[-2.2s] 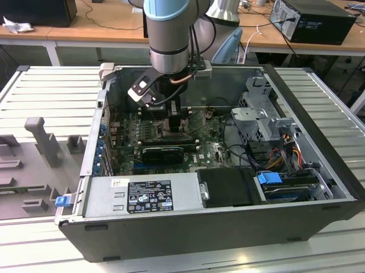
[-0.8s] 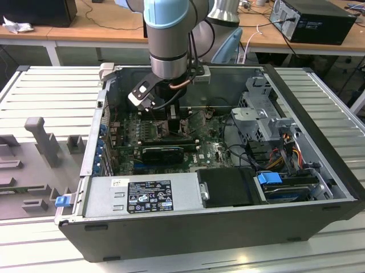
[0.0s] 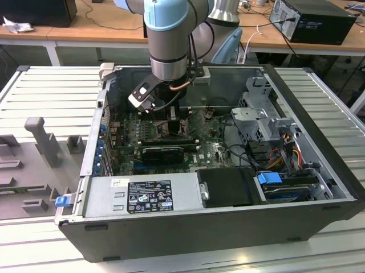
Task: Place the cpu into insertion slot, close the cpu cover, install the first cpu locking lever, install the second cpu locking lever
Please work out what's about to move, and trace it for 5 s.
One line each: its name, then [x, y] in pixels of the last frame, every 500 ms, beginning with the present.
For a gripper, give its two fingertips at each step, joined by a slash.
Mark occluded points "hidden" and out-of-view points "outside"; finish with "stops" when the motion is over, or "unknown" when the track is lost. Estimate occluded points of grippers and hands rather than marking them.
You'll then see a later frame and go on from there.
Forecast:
gripper: [174, 136]/[173, 124] [174, 136]/[173, 124] [174, 136]/[172, 123] [174, 135]/[172, 122] [174, 135]/[173, 121] [174, 135]/[173, 122] [174, 132]/[173, 119] [174, 128]/[173, 123] [174, 125]/[174, 125] stops

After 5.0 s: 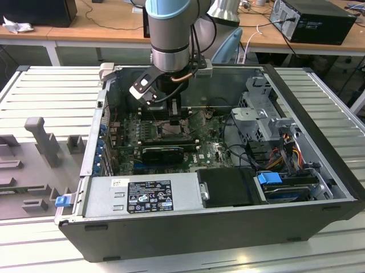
gripper: [174, 125]/[174, 125] [175, 125]/[175, 124] [175, 124]/[175, 124] [175, 124]/[175, 124] [175, 123]/[175, 123] [175, 123]/[175, 123] [176, 122]/[175, 122] [176, 120]/[176, 120] [176, 119]/[176, 119] [176, 117]/[176, 117] [177, 113]/[177, 113]

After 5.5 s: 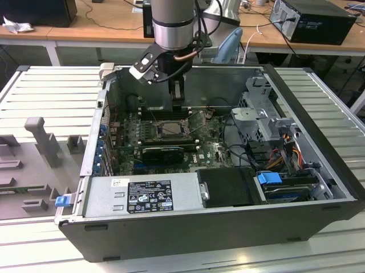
gripper: [177, 111]/[177, 111] [178, 109]/[178, 109] [182, 109]/[182, 108] [186, 109]/[186, 108] [191, 109]/[191, 108] [194, 108]/[194, 108] [197, 108]/[196, 108] [198, 108]/[198, 108] [201, 108]/[201, 108] [204, 108]/[204, 108] [206, 108]/[206, 108]

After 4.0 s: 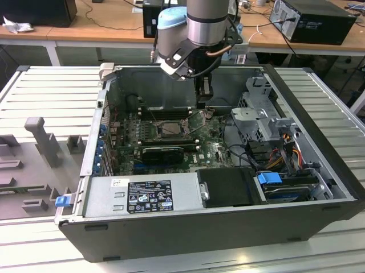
gripper: [201, 108]/[201, 108] [204, 108]/[204, 108] [206, 108]/[206, 108] [208, 108]/[208, 108] [210, 108]/[210, 108] [213, 108]/[213, 108] [213, 110]/[213, 110] [212, 113]/[212, 113] [212, 116]/[212, 115] [211, 117]/[211, 117] [209, 117]/[209, 117]

